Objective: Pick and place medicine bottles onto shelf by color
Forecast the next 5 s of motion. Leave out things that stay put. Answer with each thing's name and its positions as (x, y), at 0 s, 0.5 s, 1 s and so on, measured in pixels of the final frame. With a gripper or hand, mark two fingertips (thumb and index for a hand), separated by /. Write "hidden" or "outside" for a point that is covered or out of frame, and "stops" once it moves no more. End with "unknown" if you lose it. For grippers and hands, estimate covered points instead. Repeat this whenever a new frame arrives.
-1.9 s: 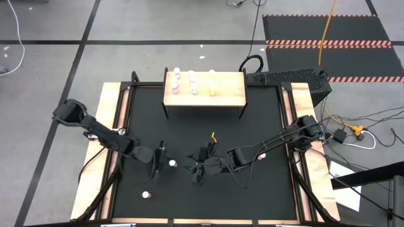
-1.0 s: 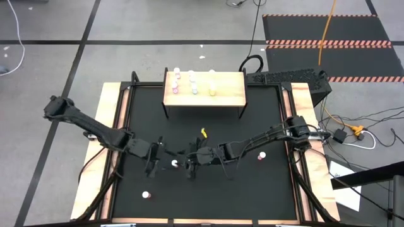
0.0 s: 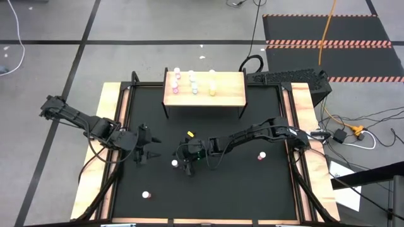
red medicine bottle with white cap: (175, 163) (175, 163) (175, 162) (175, 161) (174, 160) (190, 126) (220, 77) (227, 73) (226, 74) (223, 76) (220, 77)
left gripper: (162, 142)/(161, 154) (162, 142)/(161, 154) (162, 142)/(161, 154) (162, 142)/(161, 154) (162, 142)/(161, 154) (162, 136)/(163, 149) (166, 123)/(170, 135) (171, 122)/(176, 134) (173, 119)/(178, 131) (174, 118)/(179, 130) (174, 117)/(180, 128)
right gripper: (172, 154)/(173, 168) (173, 156)/(173, 167) (174, 157)/(174, 166) (174, 158)/(174, 165) (173, 156)/(173, 163) (188, 123)/(188, 130) (220, 71)/(218, 78) (227, 68)/(224, 73) (228, 69)/(225, 74) (229, 67)/(225, 73) (227, 65)/(224, 72)

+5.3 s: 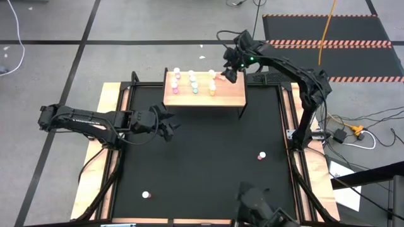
red medicine bottle with white cap: (220, 77) (220, 77) (221, 75) (221, 72) (221, 74) (218, 86) (215, 93) (212, 94) (210, 95) (209, 100) (207, 103)
left gripper: (175, 114)/(181, 125) (175, 113)/(181, 123) (175, 111)/(181, 121) (181, 104)/(187, 114) (196, 91)/(200, 102) (208, 86)/(210, 99) (215, 86)/(216, 98) (215, 90)/(215, 97) (214, 92)/(215, 98) (211, 97)/(212, 103) (210, 100)/(210, 106)
right gripper: (223, 66)/(221, 74) (223, 71)/(221, 78) (224, 73)/(222, 79) (225, 70)/(224, 76) (223, 73)/(223, 79) (220, 84)/(219, 91) (217, 91)/(216, 99) (214, 93)/(213, 100) (218, 85)/(217, 94) (215, 88)/(214, 99) (207, 96)/(206, 107)

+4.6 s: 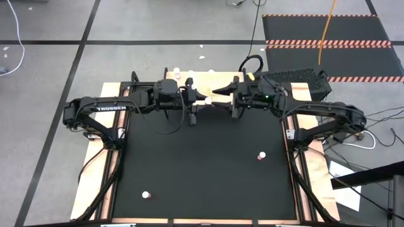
red medicine bottle with white cap: (208, 102) (207, 103) (207, 103) (208, 102) (214, 94) (224, 85) (227, 83) (227, 83) (228, 82) (232, 80) (227, 91)
left gripper: (211, 99)/(211, 105) (210, 100)/(210, 106) (210, 100)/(210, 106) (210, 99)/(210, 106) (206, 97)/(205, 106) (199, 93)/(199, 107) (198, 92)/(201, 105) (197, 93)/(199, 107) (197, 93)/(199, 107) (199, 89)/(202, 103) (207, 94)/(209, 108)
right gripper: (212, 91)/(211, 103) (205, 98)/(205, 108) (205, 98)/(205, 108) (206, 97)/(206, 105) (214, 84)/(213, 90) (226, 68)/(223, 74) (227, 75)/(225, 81) (228, 74)/(226, 84) (230, 77)/(228, 85) (234, 78)/(232, 84) (230, 89)/(228, 94)

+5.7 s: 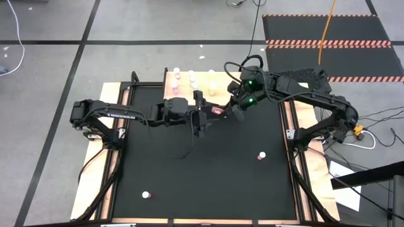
red medicine bottle with white cap: (217, 110) (216, 112) (216, 112) (217, 106) (218, 95) (216, 89) (215, 84) (214, 82) (215, 81) (218, 77) (230, 71)
left gripper: (220, 105)/(220, 119) (219, 107)/(219, 118) (219, 108)/(219, 116) (219, 103)/(220, 110) (219, 91)/(222, 98) (218, 87)/(220, 94) (216, 82)/(218, 89) (215, 81)/(218, 88) (215, 81)/(218, 88) (212, 86)/(217, 96) (198, 88)/(202, 99)
right gripper: (222, 109)/(221, 114) (222, 110)/(221, 115) (221, 109)/(220, 114) (223, 100)/(224, 106) (235, 76)/(236, 86) (228, 74)/(229, 85) (221, 72)/(222, 84) (218, 72)/(220, 83) (219, 74)/(220, 83) (221, 70)/(220, 77) (230, 65)/(228, 71)
human hand: outside outside outside outside outside outside outside outside outside (216, 7)/(220, 9) (112, 28)/(116, 32)

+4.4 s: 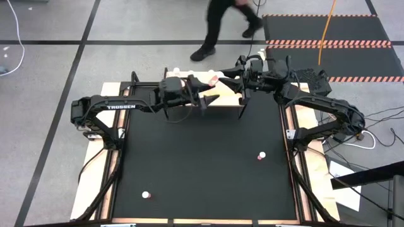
red medicine bottle with white cap: (215, 79) (227, 72) stops
left gripper: (215, 86)/(220, 96) (201, 88)/(205, 98) (193, 78)/(197, 88) (192, 77)/(197, 87) (192, 76)/(196, 86) (186, 80)/(190, 88) (167, 111)/(170, 120) (146, 156)/(146, 170) (136, 179)/(131, 193) (138, 186)/(132, 199) (139, 186)/(133, 199)
right gripper: (219, 71)/(218, 79) (228, 66)/(226, 72) (227, 69)/(224, 73) (229, 68)/(225, 73) (229, 68)/(226, 73) (233, 66)/(230, 73) (227, 93)/(228, 103) (204, 141)/(207, 154) (184, 155)/(183, 166) (182, 171)/(180, 181) (156, 182)/(157, 193)
human hand: (237, 3)/(241, 5) (133, 24)/(137, 27) (86, 51)/(93, 52) outside outside outside outside outside outside outside outside

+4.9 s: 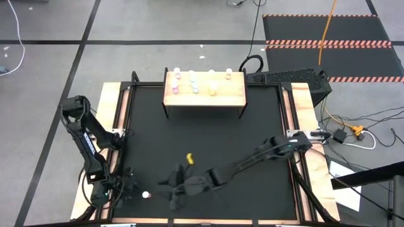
red medicine bottle with white cap: (147, 195) (147, 195) (147, 195) (147, 195) (147, 195) (147, 195) (151, 189) (156, 179) (162, 171) (167, 170) (172, 169)
left gripper: (140, 186)/(133, 199) (139, 184)/(134, 197) (142, 185)/(136, 198) (143, 185)/(137, 199) (148, 187)/(141, 201) (151, 190)/(145, 201) (154, 185)/(150, 194) (159, 176)/(156, 183) (164, 168)/(162, 174) (169, 167)/(167, 173) (174, 166)/(172, 172)
right gripper: (158, 183)/(158, 194) (146, 178)/(149, 193) (145, 184)/(150, 197) (145, 185)/(150, 198) (145, 174)/(148, 189) (144, 168)/(147, 185) (148, 168)/(149, 184) (155, 168)/(154, 182) (162, 168)/(159, 179) (168, 166)/(165, 178) (173, 165)/(170, 176)

